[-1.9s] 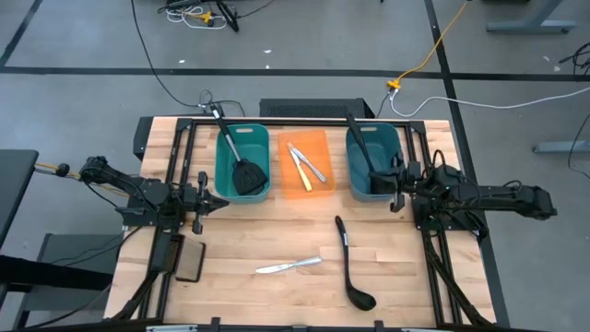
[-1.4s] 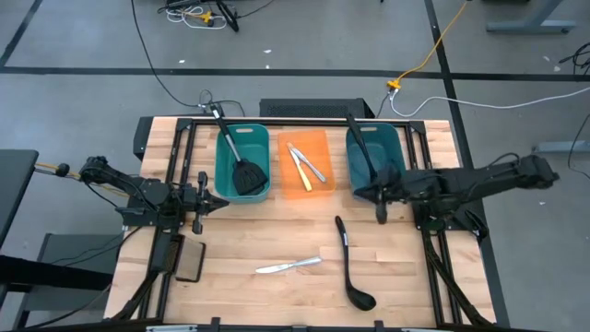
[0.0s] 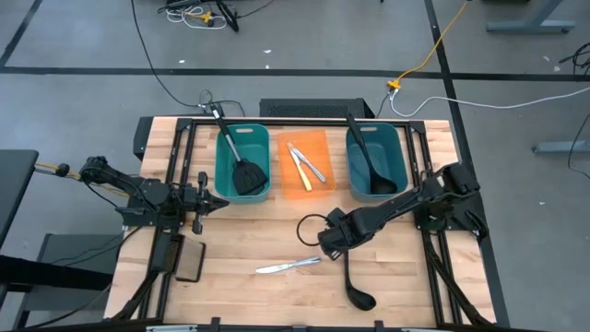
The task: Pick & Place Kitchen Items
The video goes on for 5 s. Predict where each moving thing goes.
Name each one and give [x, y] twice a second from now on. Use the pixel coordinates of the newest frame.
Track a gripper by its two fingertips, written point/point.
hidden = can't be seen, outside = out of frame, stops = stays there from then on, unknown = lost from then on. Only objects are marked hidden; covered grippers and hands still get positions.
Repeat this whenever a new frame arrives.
black ladle: [350, 267] [354, 267] [358, 261] [349, 243] [354, 218] [370, 206] [378, 201] [385, 161] [374, 153] [372, 155] [370, 158]
robot's right gripper: [339, 242]/[348, 234] [340, 241]/[349, 233] [342, 241]/[345, 237] [318, 233]/[320, 229] [336, 200]/[336, 194] [375, 185]/[374, 180] [385, 180]/[384, 175] [388, 142]/[390, 139] [372, 122]/[376, 119] [362, 120]/[366, 118] [355, 126]/[360, 124]

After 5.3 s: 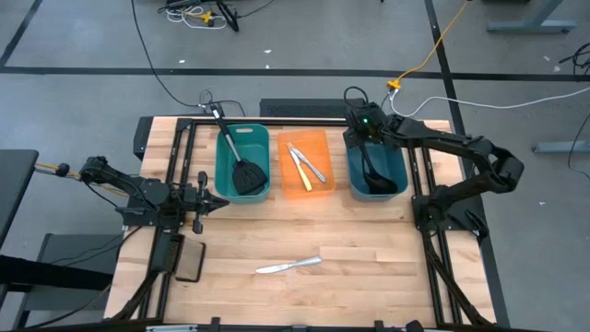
robot's left gripper: [229, 203]/[229, 204] [229, 203]/[229, 204] [229, 203]/[229, 204] [229, 203]/[229, 204] [229, 203]/[229, 204] [229, 199]/[229, 200] [228, 189]/[228, 190] [267, 232]/[267, 232] [264, 270]/[264, 270] stops
robot's right gripper: [356, 130]/[360, 128] [354, 131]/[362, 129] [358, 123]/[365, 121] [364, 134]/[365, 132] [382, 156]/[382, 156] [374, 167]/[374, 167] [373, 170]/[373, 170] [373, 170]/[373, 170] [372, 167]/[372, 167] [363, 180]/[363, 180] [326, 234]/[325, 223]

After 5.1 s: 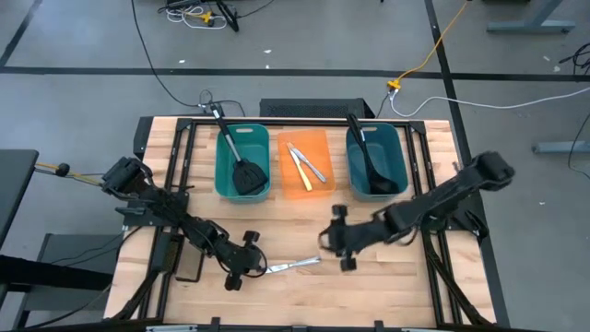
robot's left gripper: [260, 269]/[260, 269] [261, 270]/[261, 270] [262, 269]/[262, 269] [262, 269]/[262, 270] [262, 268]/[262, 269] [265, 259]/[265, 259] [264, 256]/[263, 257] stops
robot's right gripper: [322, 245]/[320, 232] [314, 264]/[311, 251] [312, 267]/[310, 255] [314, 266]/[312, 254] [315, 262]/[315, 257] [317, 260]/[317, 254] stops

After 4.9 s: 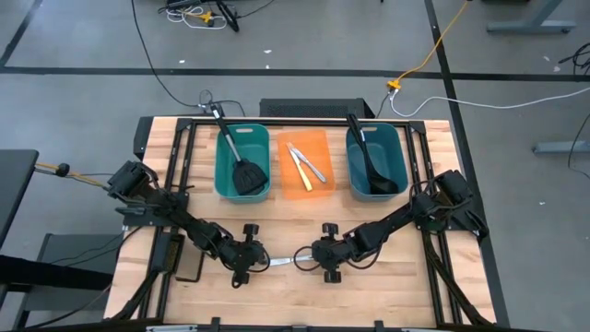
robot's left gripper: [260, 256]/[260, 257] [263, 256]/[263, 256] [267, 257]/[267, 257] [266, 263]/[266, 263] [265, 262]/[265, 262] [264, 262]/[264, 262] [264, 261]/[264, 262] [262, 255]/[262, 256] [235, 218]/[235, 218] [229, 208]/[229, 209] [230, 209]/[229, 210]

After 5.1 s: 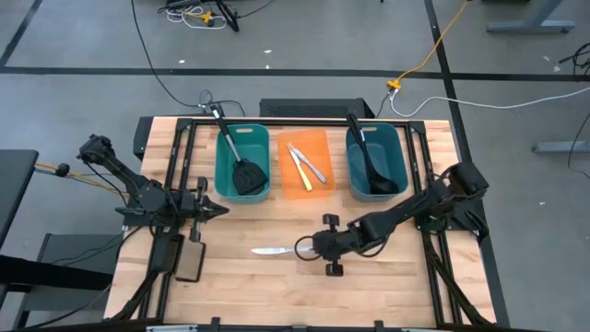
silver table knife: [287, 250] [291, 219] [335, 184] [347, 166] [331, 160] [311, 158] [302, 158] [301, 160] [300, 162] stops
robot's right gripper: [316, 252]/[316, 247] [323, 227]/[323, 221] [355, 200]/[355, 194] [362, 191]/[363, 186] [339, 163]/[342, 158] [323, 167]/[326, 163] [318, 172]/[322, 169] [317, 177]/[321, 174] [313, 177]/[316, 173] [312, 182]/[315, 178] [311, 182]/[315, 176]

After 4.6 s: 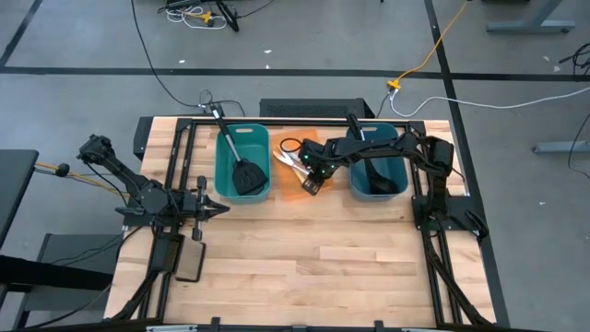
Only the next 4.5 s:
robot's right gripper: [312, 182]/[315, 178] [309, 180]/[314, 173] [310, 171]/[310, 170] [348, 180]/[348, 179] [372, 201]/[376, 188] [374, 199]/[377, 190] [372, 200]/[373, 197] [369, 202]/[370, 197] [366, 196]/[371, 183] [317, 195]/[317, 181]

